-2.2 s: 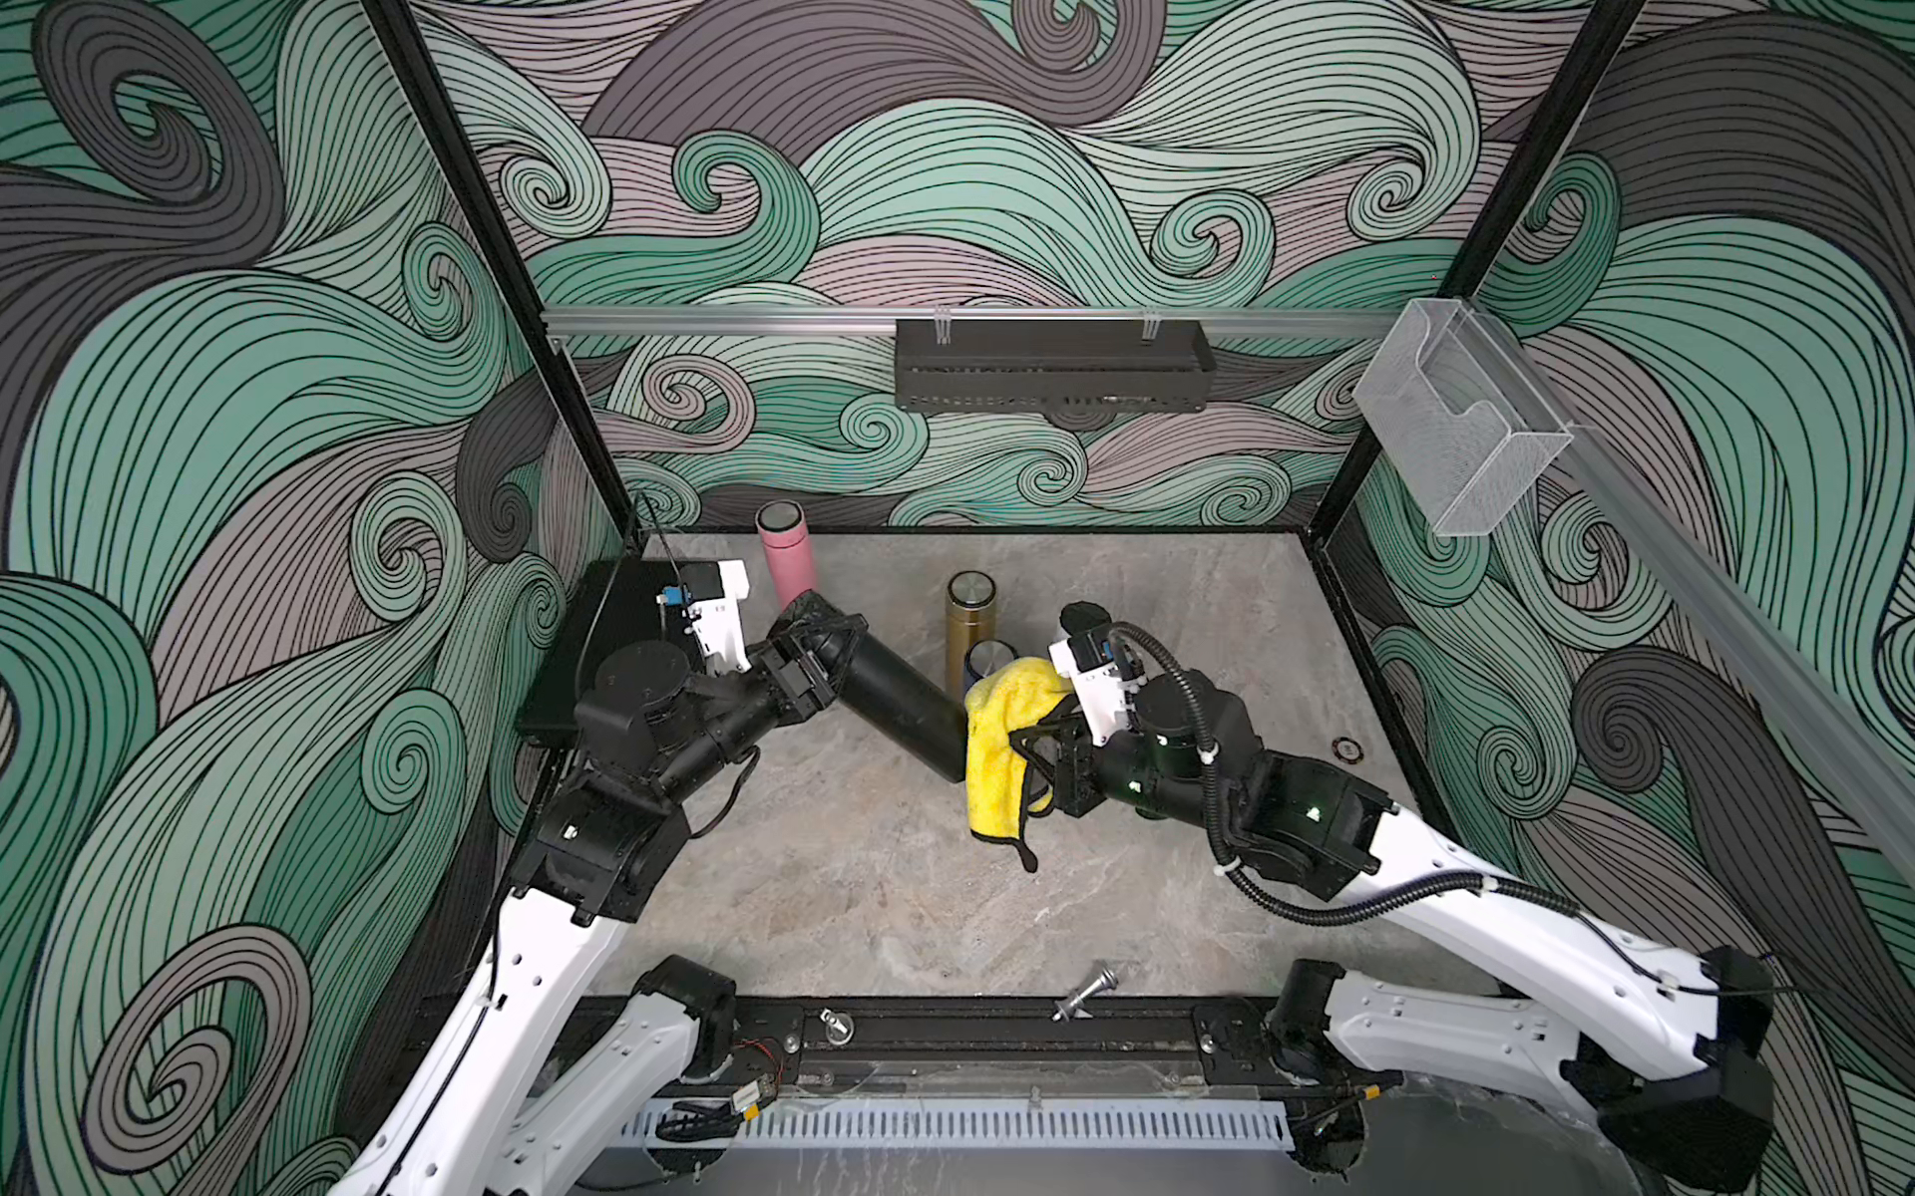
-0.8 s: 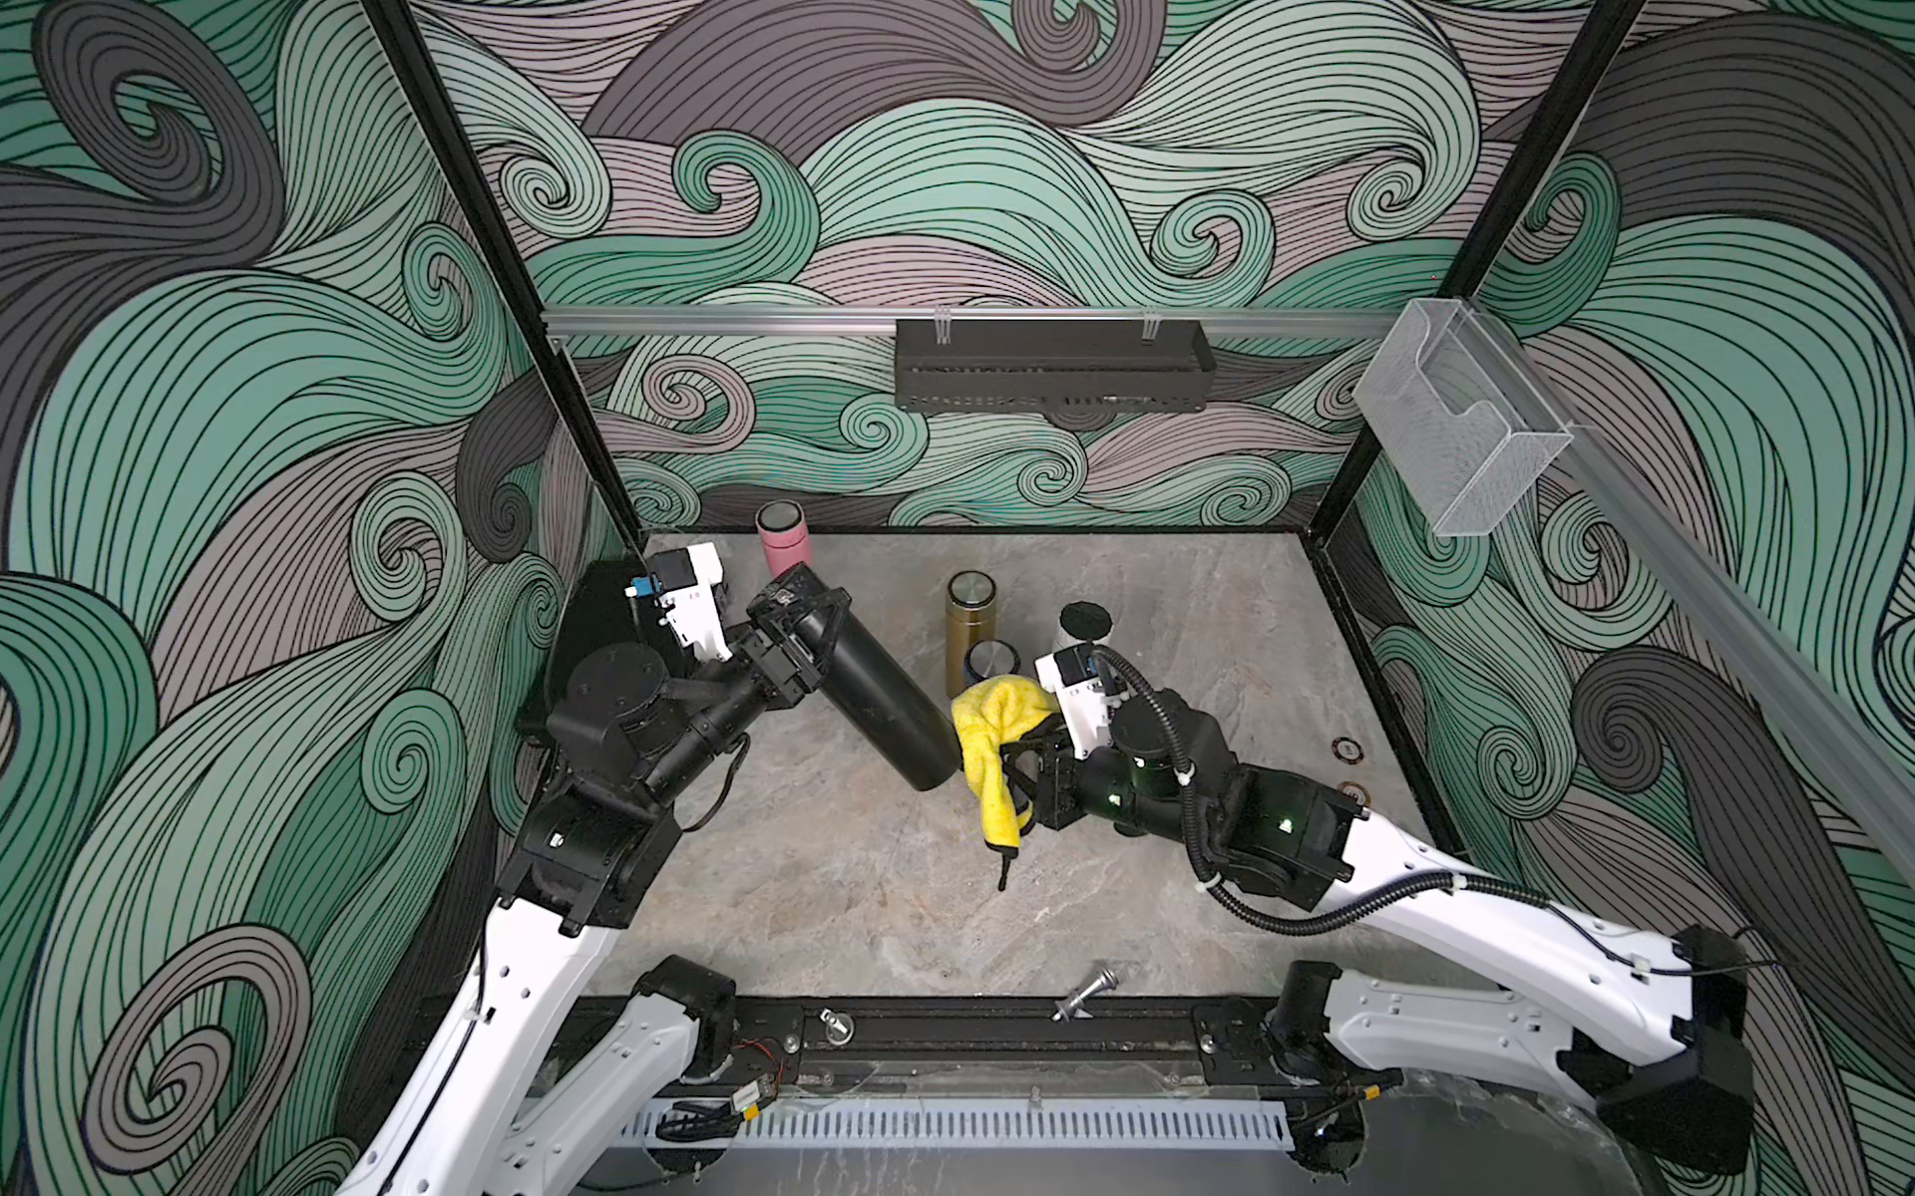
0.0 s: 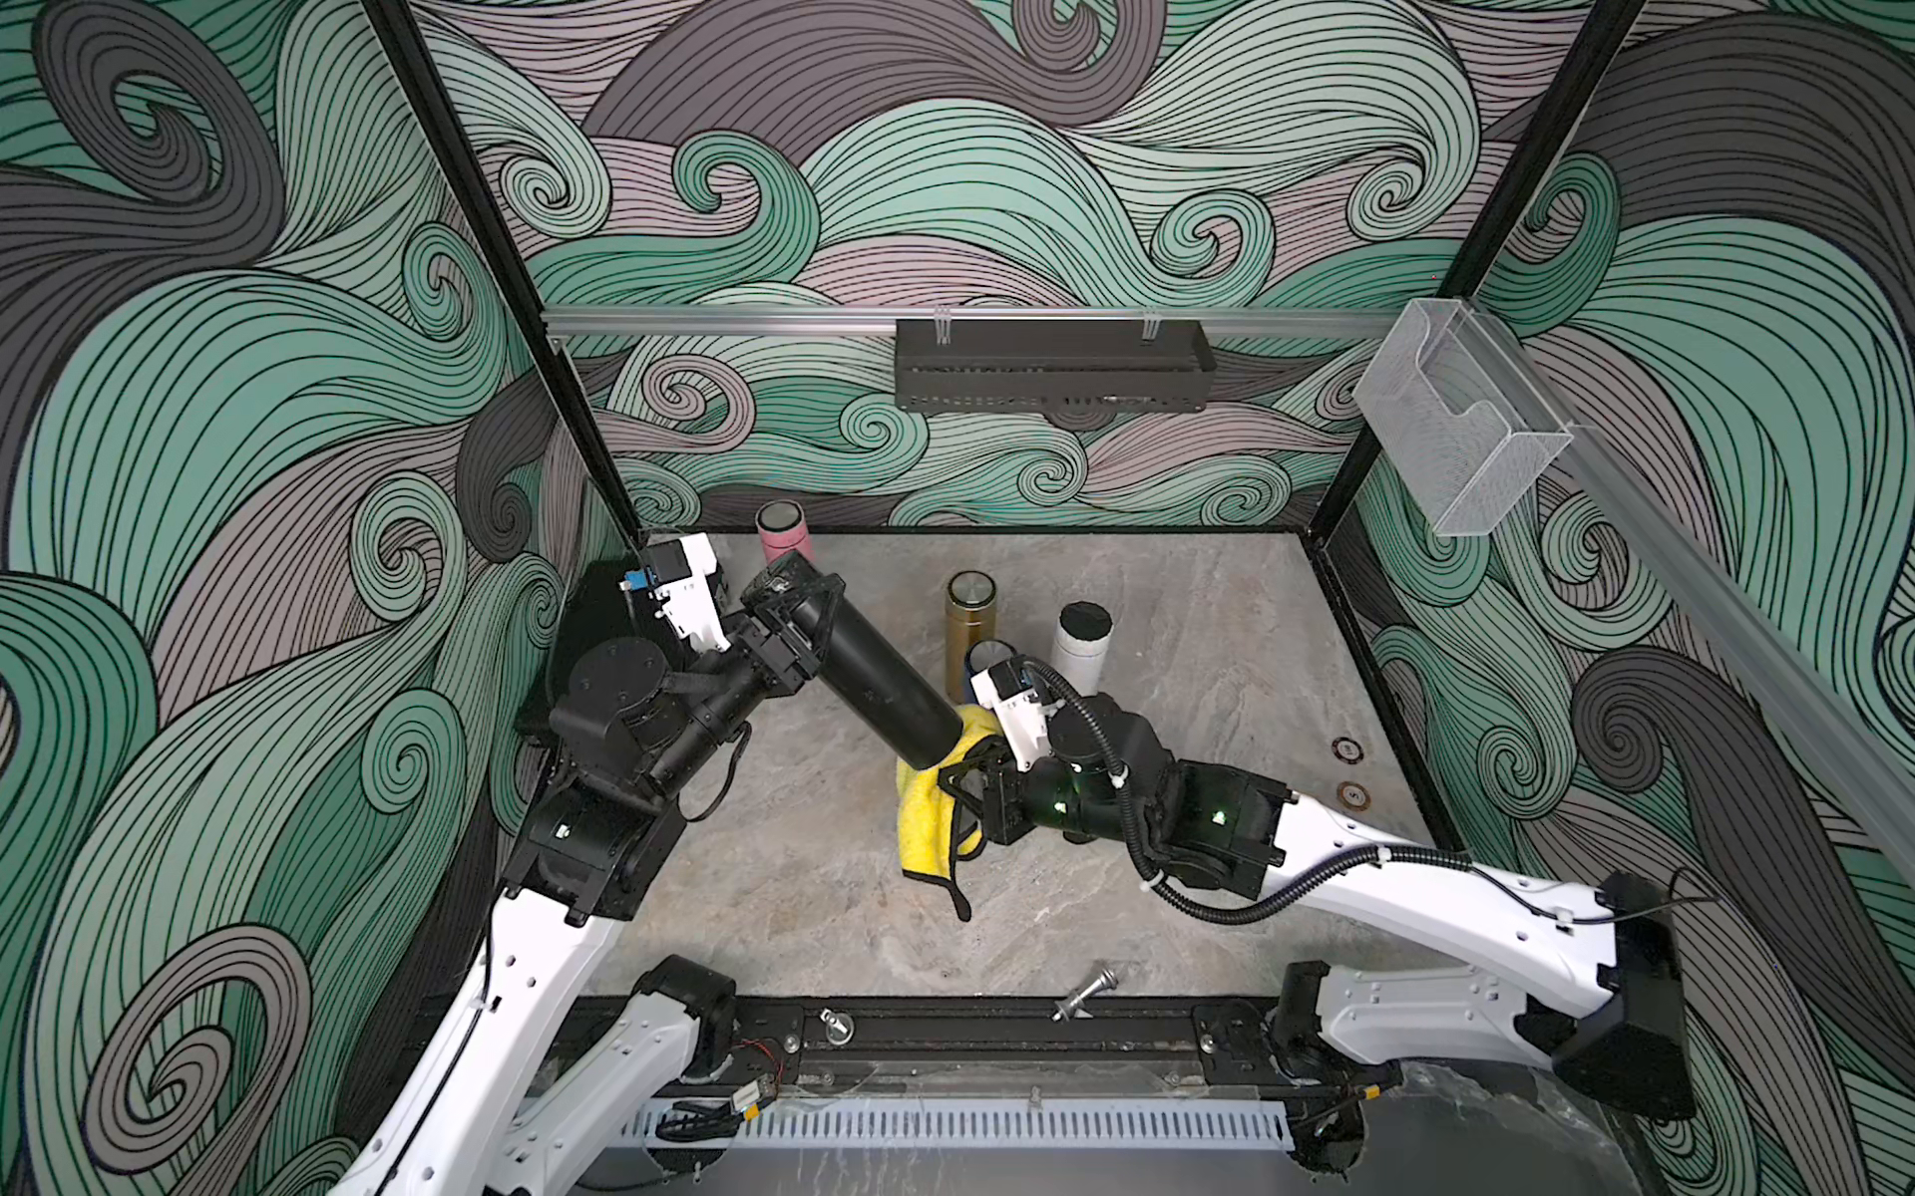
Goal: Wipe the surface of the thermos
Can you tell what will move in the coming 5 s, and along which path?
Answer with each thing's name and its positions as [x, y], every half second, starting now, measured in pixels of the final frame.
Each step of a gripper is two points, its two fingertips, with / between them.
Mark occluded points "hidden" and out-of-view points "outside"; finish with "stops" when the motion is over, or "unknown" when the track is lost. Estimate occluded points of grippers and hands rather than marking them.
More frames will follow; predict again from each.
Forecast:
black thermos: [871, 670] [886, 688] [901, 707] [902, 726] [885, 747] [867, 768] [858, 778] [861, 773] [854, 767] [845, 747] [841, 715]
yellow cloth: [943, 798] [951, 751] [959, 704] [956, 672] [937, 662] [918, 652] [885, 634] [850, 639] [893, 669] [989, 669] [1054, 682]
robot's left gripper: [808, 595]/[840, 584] [800, 596]/[836, 586] [893, 620]/[916, 654] [910, 625]/[930, 665] [878, 623]/[911, 651] [848, 686]/[892, 706] [841, 710]/[886, 727] [848, 700]/[894, 717] [834, 703]/[881, 718] [820, 695]/[868, 706] [812, 677]/[861, 685]
robot's right gripper: [938, 778]/[943, 776] [970, 765]/[975, 762] [1000, 647]/[1003, 644] [963, 711]/[965, 709] [981, 808]/[985, 806] [971, 697]/[975, 694] [880, 629]/[885, 626] [839, 643]/[844, 640] [874, 695]/[880, 693] [1132, 612]/[1138, 611] [1220, 672]/[1227, 675]

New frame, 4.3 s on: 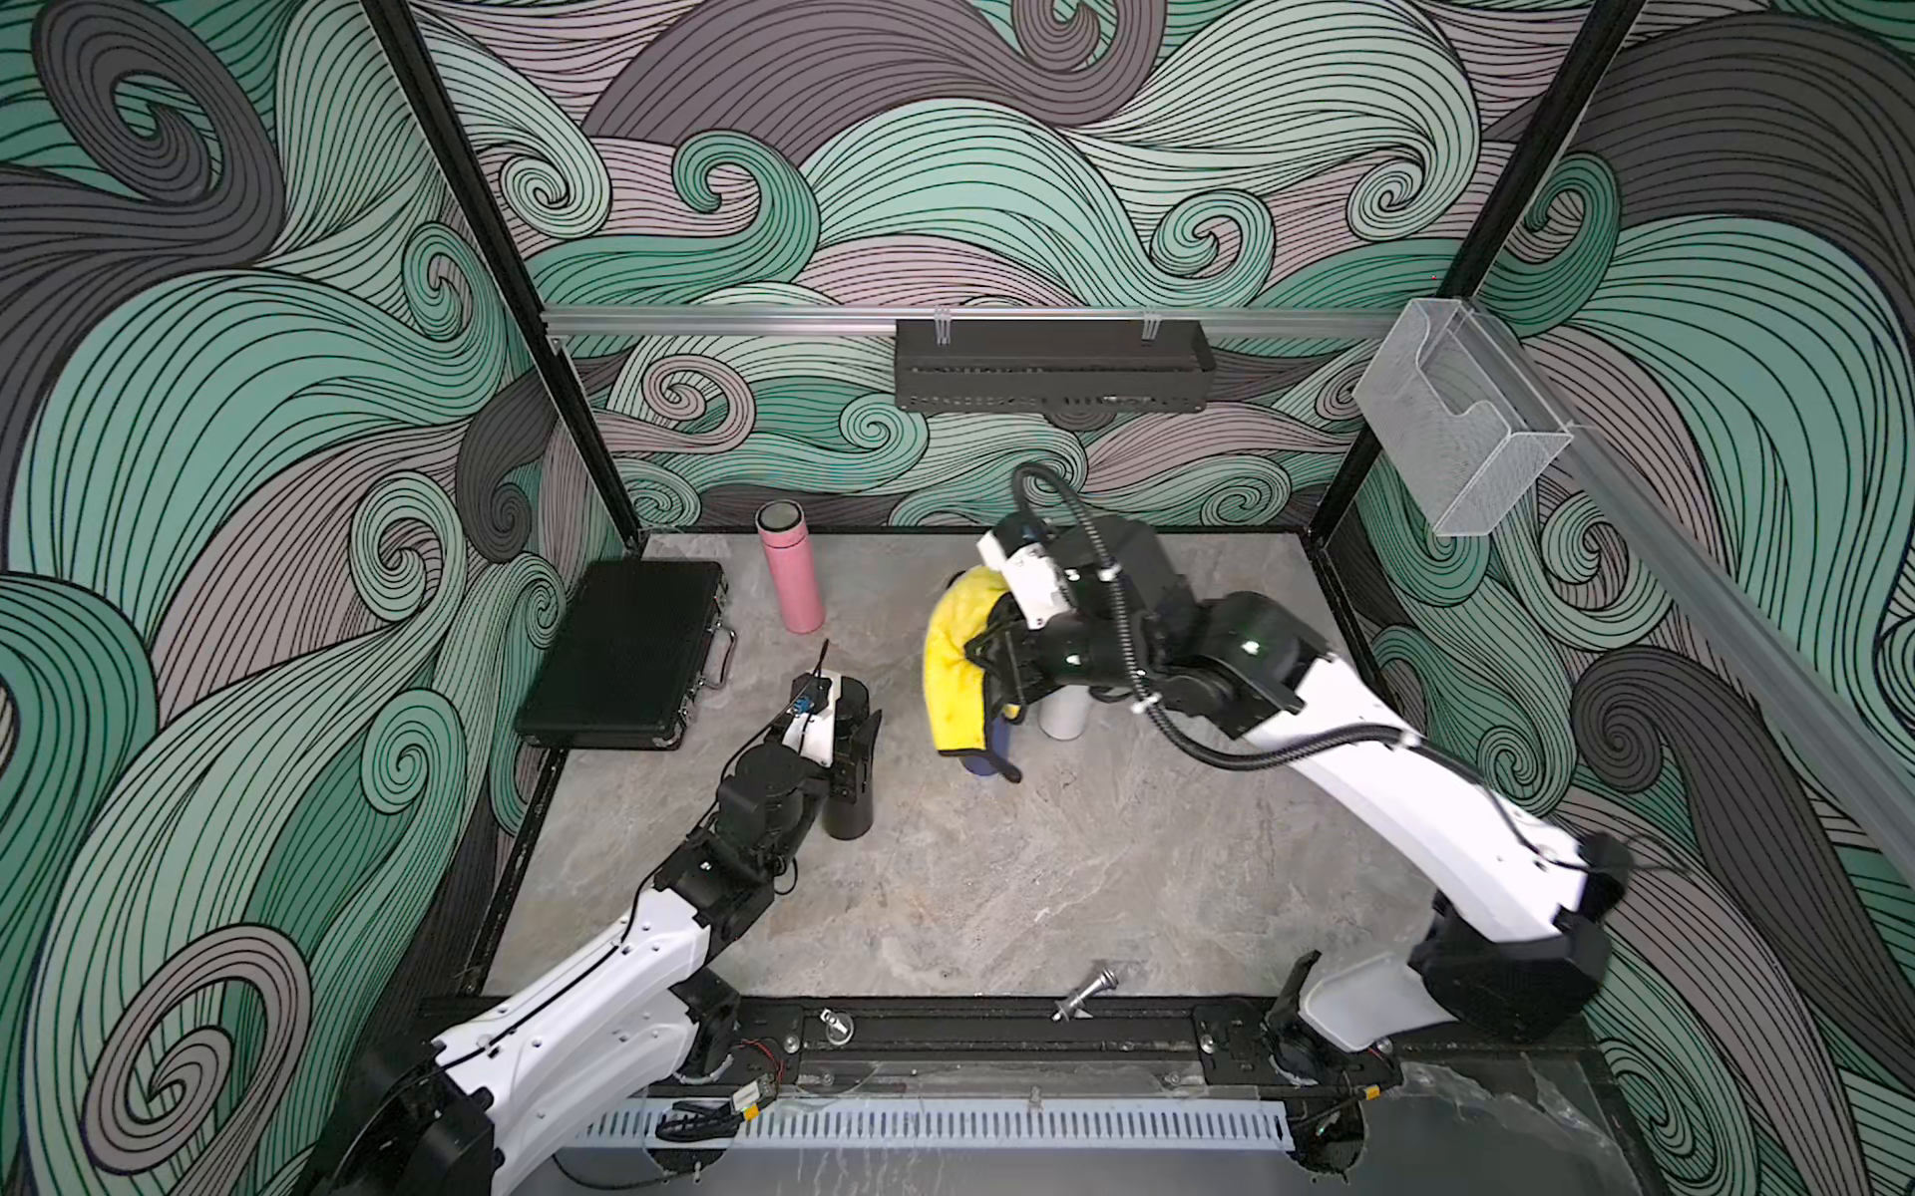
black thermos: [847, 759] [843, 728] [839, 696] [835, 664] [821, 645] [808, 626] stops
yellow cloth: [963, 664] [1028, 677] [1093, 690] [1158, 703] [1151, 700] stops
robot's left gripper: [826, 700]/[874, 713] [816, 686]/[865, 696] [797, 657]/[848, 660] [798, 605]/[846, 603] [777, 575]/[823, 571] [775, 566]/[820, 564] [773, 561]/[817, 558] [765, 562]/[825, 557] [750, 551]/[822, 544] [754, 516]/[830, 515] [747, 458]/[825, 442]
robot's right gripper: [972, 650]/[978, 647] [1234, 646]/[1240, 648] [1204, 665]/[1210, 667] [1174, 689]/[1179, 691] [1162, 689]/[1172, 693] [1155, 684]/[1164, 687] [1145, 676]/[1155, 679] [1133, 679]/[1157, 686] [1122, 676]/[1170, 690] [1132, 657]/[1199, 672] [1176, 660]/[1242, 690]

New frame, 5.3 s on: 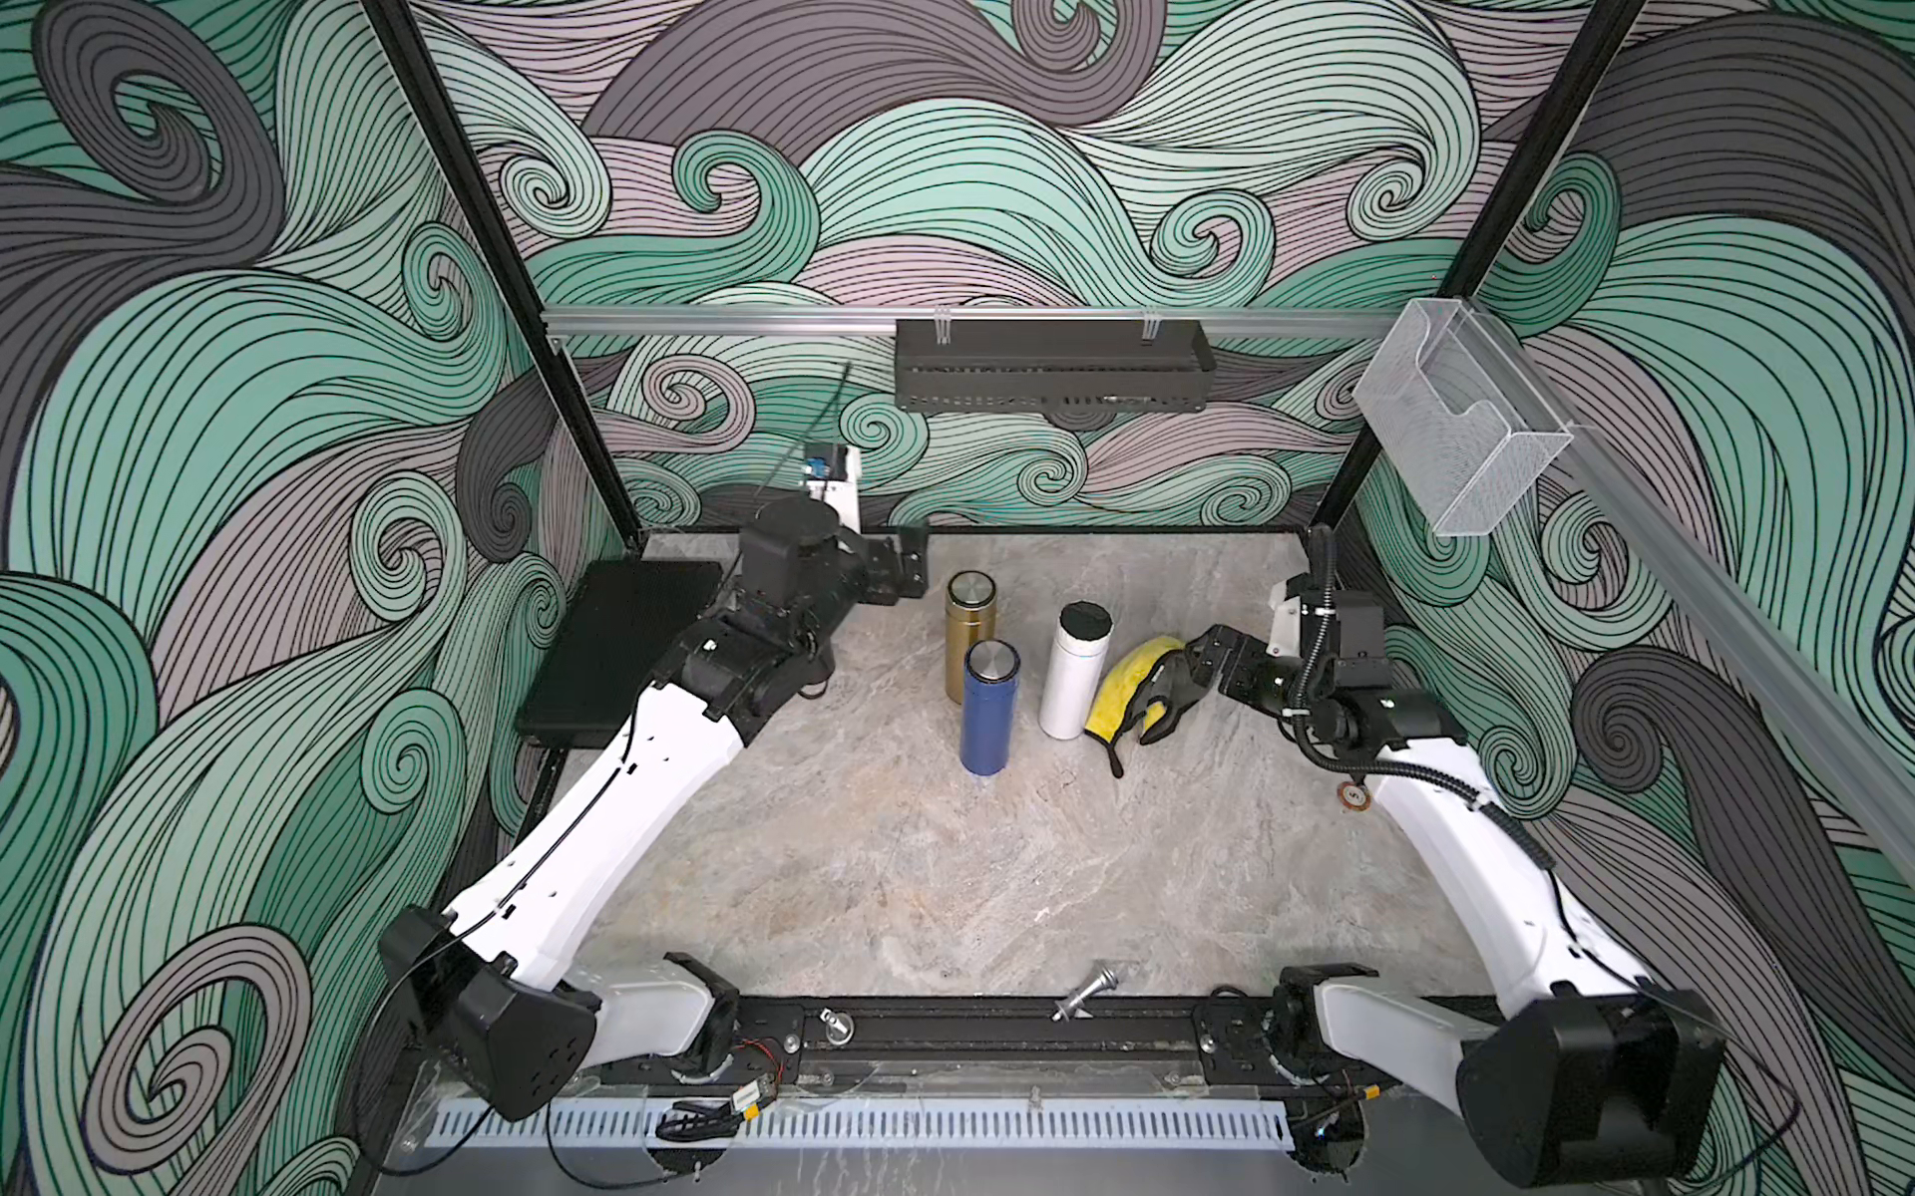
blue thermos: [987, 709] [987, 709] [987, 709] [987, 709] [987, 709] [987, 709] [985, 711] [972, 725] [958, 743] stops
yellow cloth: [1143, 691] [1143, 691] [1143, 691] [1143, 691] [1143, 691] [1143, 691] [1143, 691] [1141, 692] [1133, 701] [1136, 712] [1147, 750]
robot's left gripper: [835, 520]/[920, 525] [917, 631]/[993, 658] [957, 668]/[1029, 702] [957, 671]/[1022, 697] [962, 661]/[1025, 685] [968, 663]/[1024, 684] [974, 663]/[1019, 680] [954, 675]/[999, 697] [944, 694]/[988, 717] stops
robot's right gripper: [1187, 650]/[1254, 680] [1188, 699]/[1257, 726] [1179, 700]/[1246, 727] [1179, 699]/[1246, 726] [1179, 700]/[1246, 726] [1179, 699]/[1246, 725] [1187, 703]/[1255, 736] [1172, 675]/[1235, 712] [1133, 673]/[1194, 706] [1141, 685]/[1192, 712] [1180, 737]/[1187, 740]

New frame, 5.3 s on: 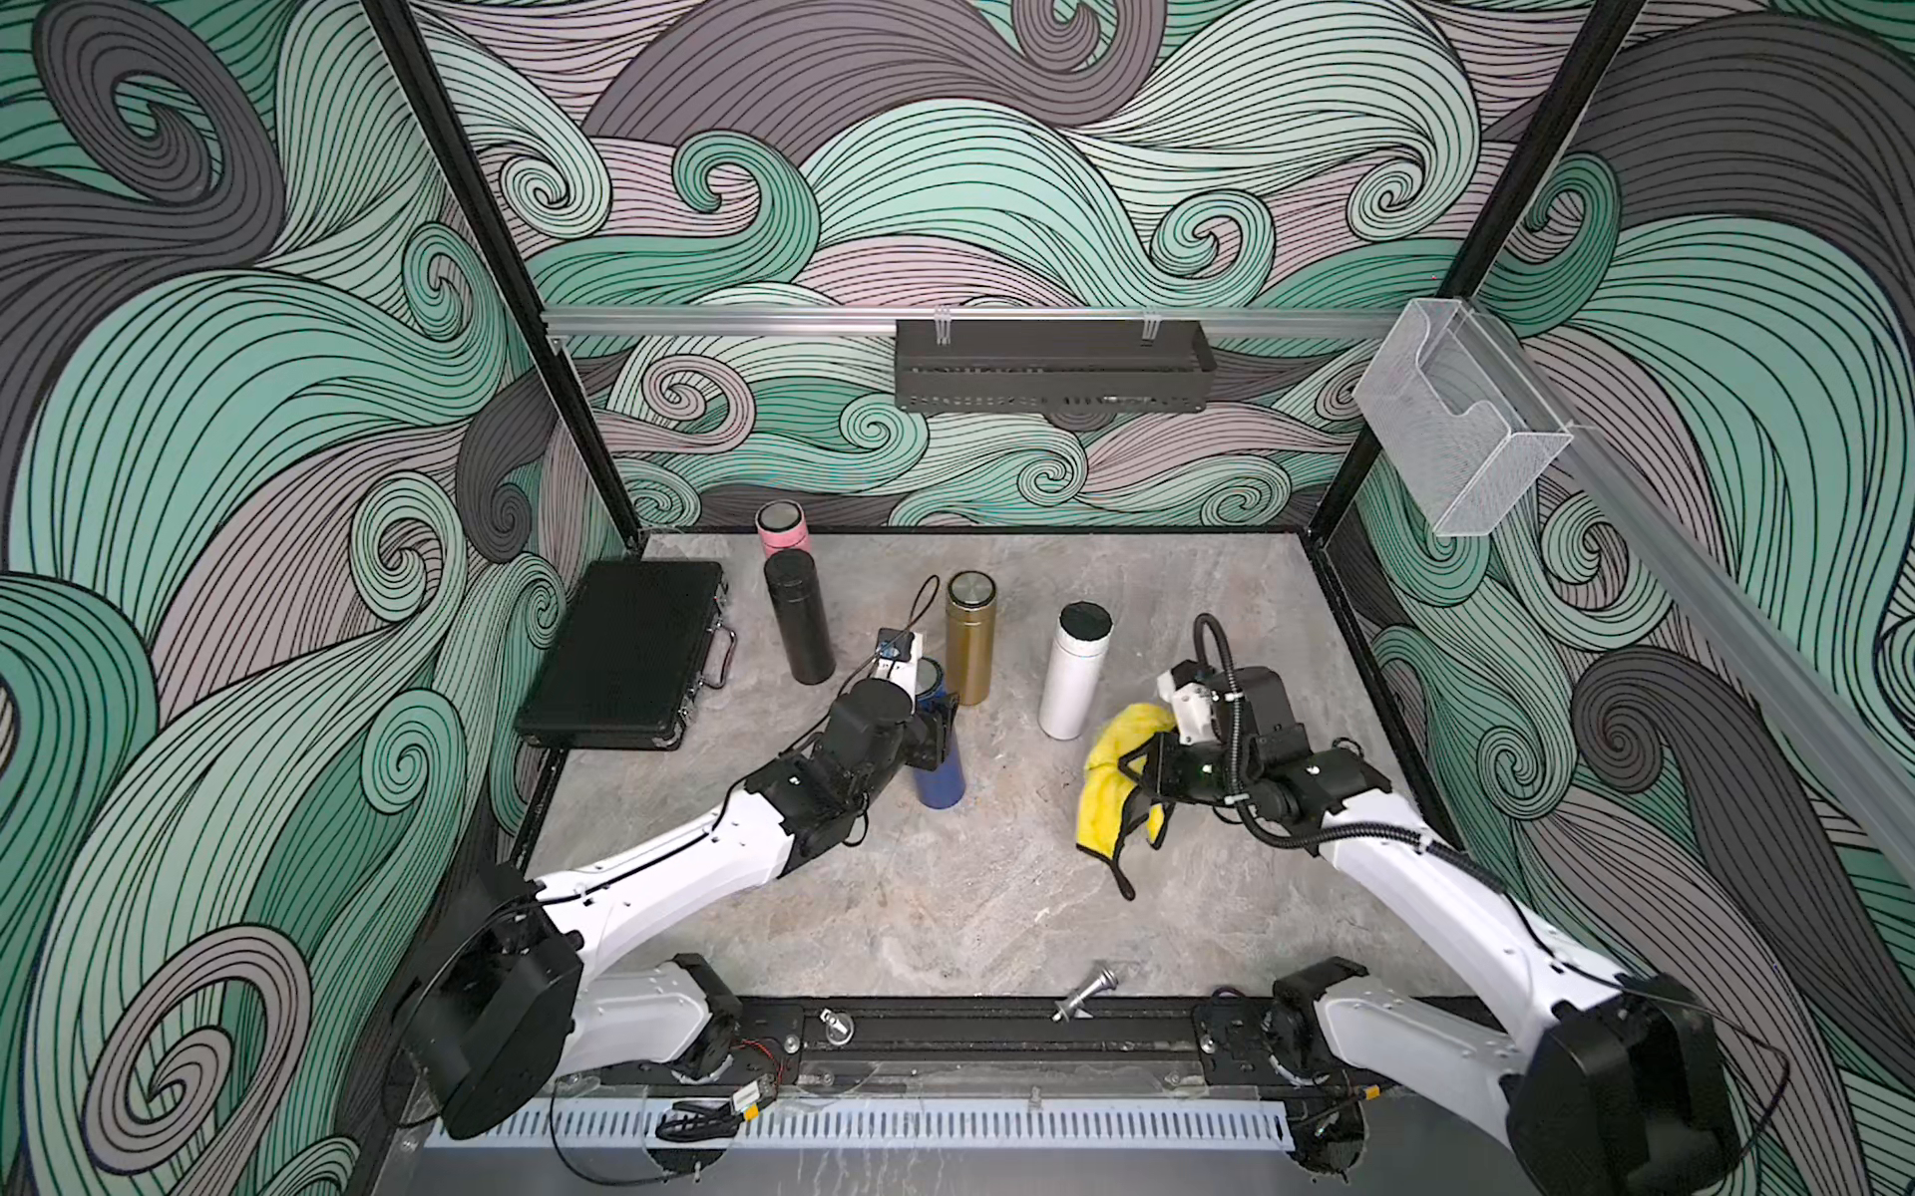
blue thermos: [934, 736] [937, 736] hidden hidden [901, 745] [901, 739] [905, 742] hidden [907, 756] [923, 769] [936, 790]
yellow cloth: [1122, 783] [987, 819] [962, 800] [936, 781] [934, 801] [912, 800] [925, 810] [909, 804] [939, 813] [986, 797] [1000, 820]
robot's left gripper: [909, 690]/[955, 700] [912, 694]/[957, 699] [909, 694]/[955, 698] [883, 695]/[930, 689] [850, 706]/[895, 689] [844, 700]/[887, 677] [846, 709]/[887, 684] [851, 709]/[892, 682] [859, 704]/[904, 687] [894, 719]/[938, 731] [920, 740]/[958, 771]
robot's right gripper: [1121, 766]/[1128, 767] [976, 803]/[982, 800] [974, 804]/[980, 802] [947, 765]/[954, 762] [940, 799]/[947, 798] [892, 744]/[899, 743] [928, 789]/[935, 788] [892, 750]/[899, 749] [950, 803]/[958, 802] [1013, 786]/[1019, 786] [971, 785]/[976, 785]

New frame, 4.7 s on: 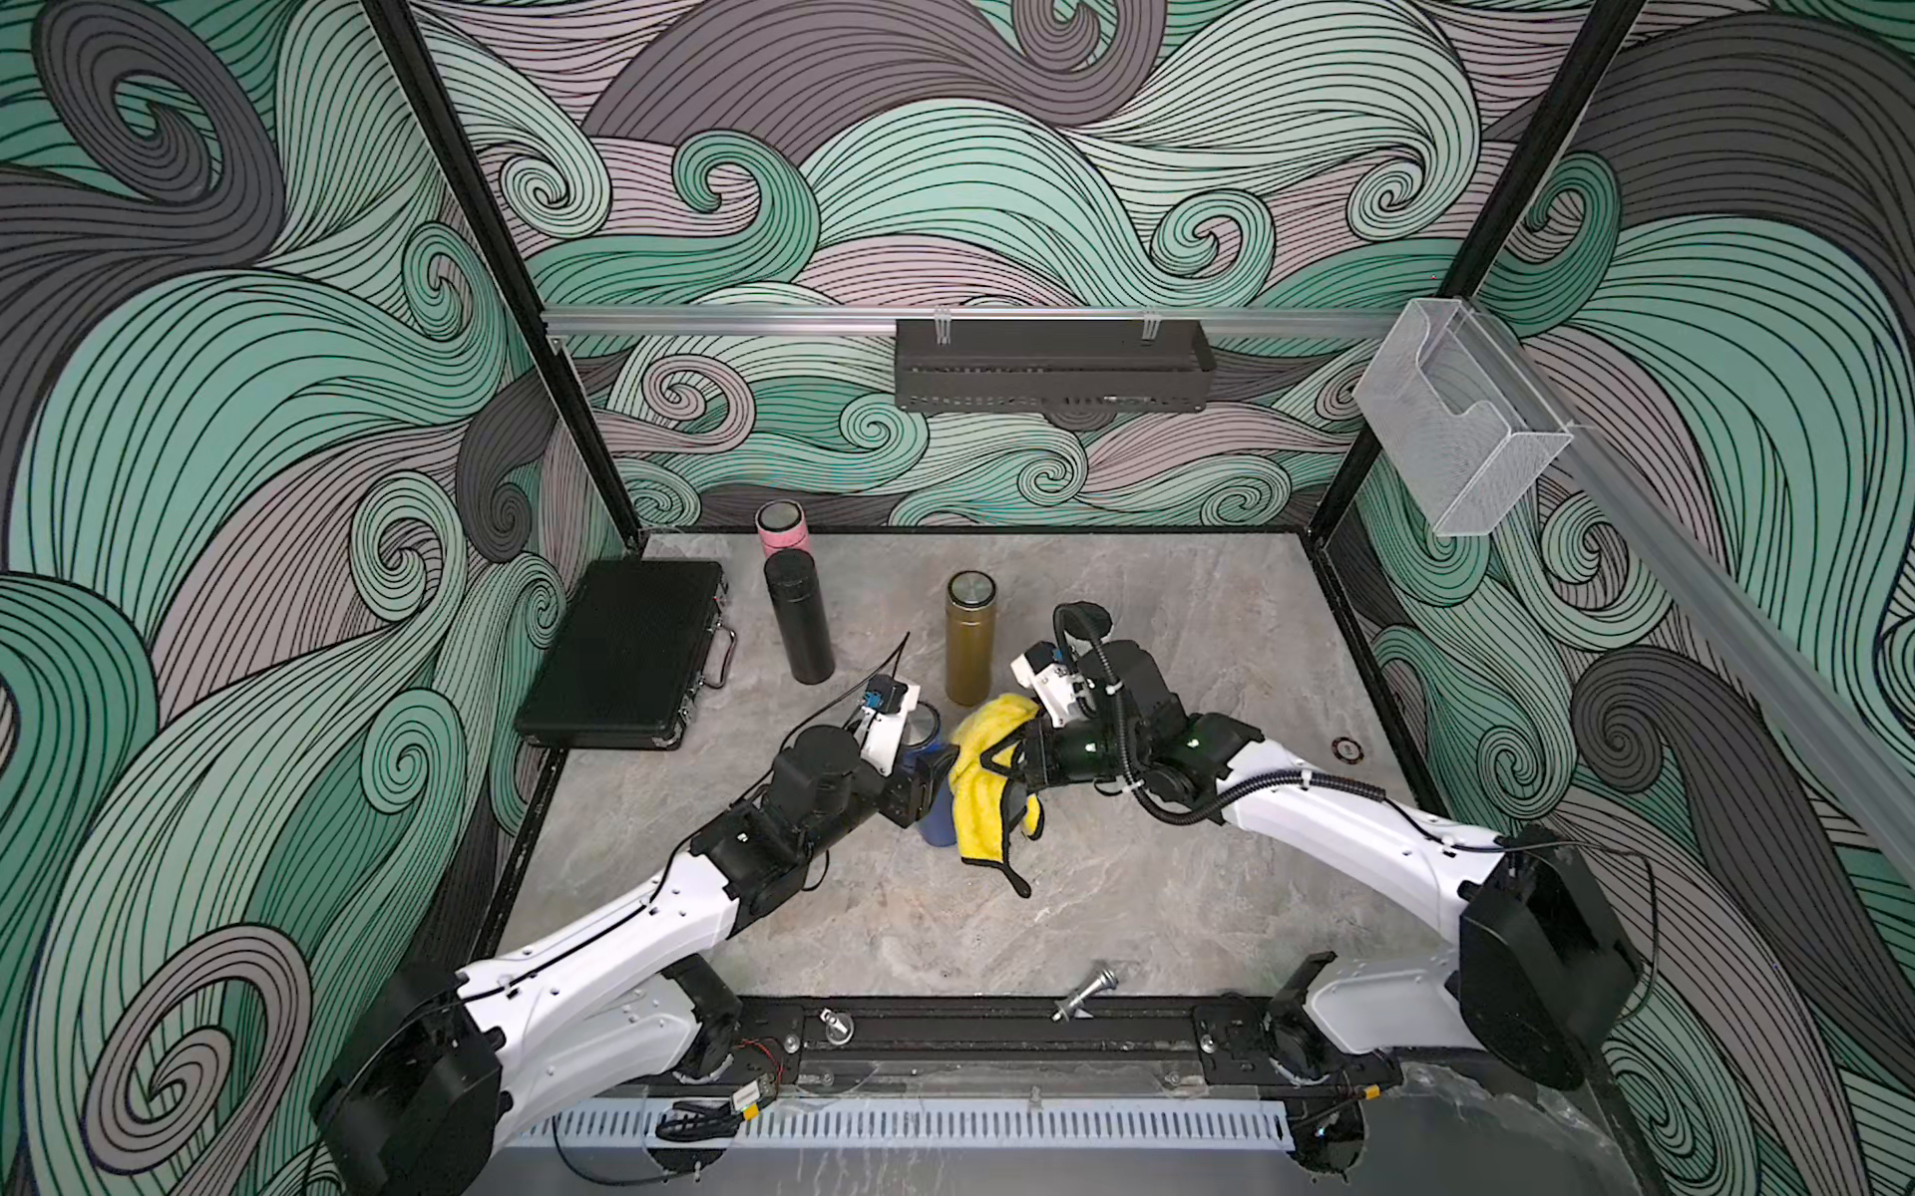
blue thermos: [934, 777] [938, 798] [946, 819] [946, 822] [946, 822] [932, 814] [918, 806] [904, 783] [901, 773] hidden [910, 762]
yellow cloth: [996, 780] [1001, 829] [987, 771] [1008, 843] [987, 783] [1001, 824] [1015, 865] [957, 859] [904, 855] [891, 839] [919, 840]
robot's left gripper: [915, 730]/[955, 753] [925, 752]/[960, 786] [946, 773]/[973, 816] [949, 776]/[974, 820] [949, 775]/[975, 820] [946, 771]/[974, 814] [912, 751]/[952, 776] [839, 726]/[891, 714] [835, 720]/[886, 702] [841, 713]/[892, 694] [843, 707]/[893, 687]
robot's right gripper: [984, 761]/[990, 761] [993, 836]/[998, 836] [963, 760]/[968, 759] [980, 834]/[986, 832] [957, 777]/[962, 774] [982, 832]/[988, 830] [993, 855]/[999, 851] [961, 831]/[970, 826] [897, 849]/[905, 842] [846, 812]/[854, 805] [916, 819]/[924, 814]

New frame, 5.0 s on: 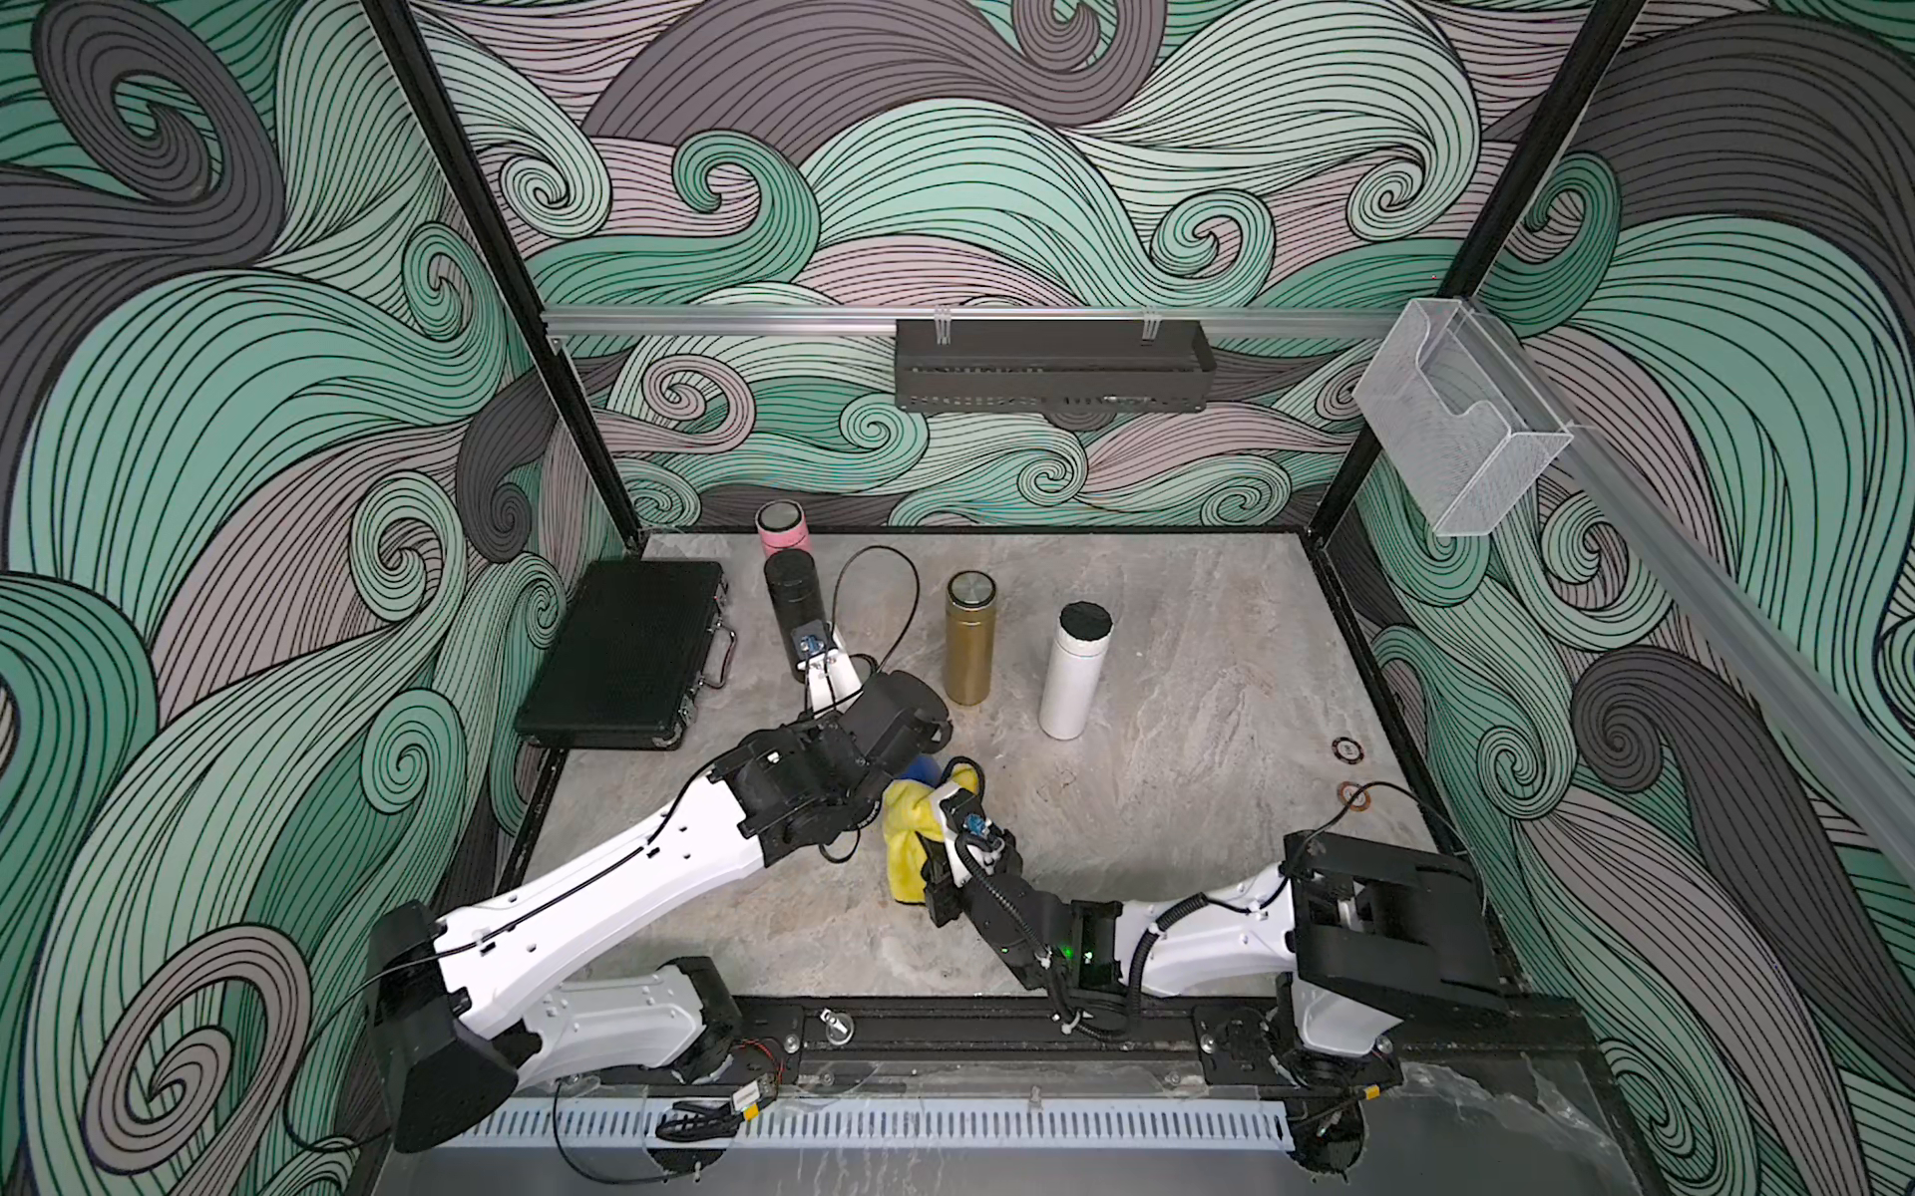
yellow cloth: [919, 840] [877, 819] [961, 825] [1098, 744] [1020, 697] [945, 666] [937, 677] [925, 668] [930, 678] [943, 685] [919, 664]
robot's left gripper: [843, 707]/[893, 687] [848, 700]/[898, 680] [852, 681]/[905, 673] [907, 713]/[951, 739] [925, 701]/[966, 730] [924, 701]/[965, 729] [922, 695]/[963, 720] [923, 703]/[963, 728] [921, 705]/[961, 730] [910, 703]/[951, 725] [898, 708]/[941, 728]
robot's right gripper: [916, 819]/[924, 814] [862, 784]/[871, 778] [960, 801]/[969, 797] [1100, 729]/[1108, 727] [1002, 636]/[1010, 637] [919, 666]/[926, 667] [942, 704]/[949, 705] [903, 662]/[908, 663] [927, 704]/[933, 704] [925, 678]/[932, 678] [912, 683]/[919, 682]

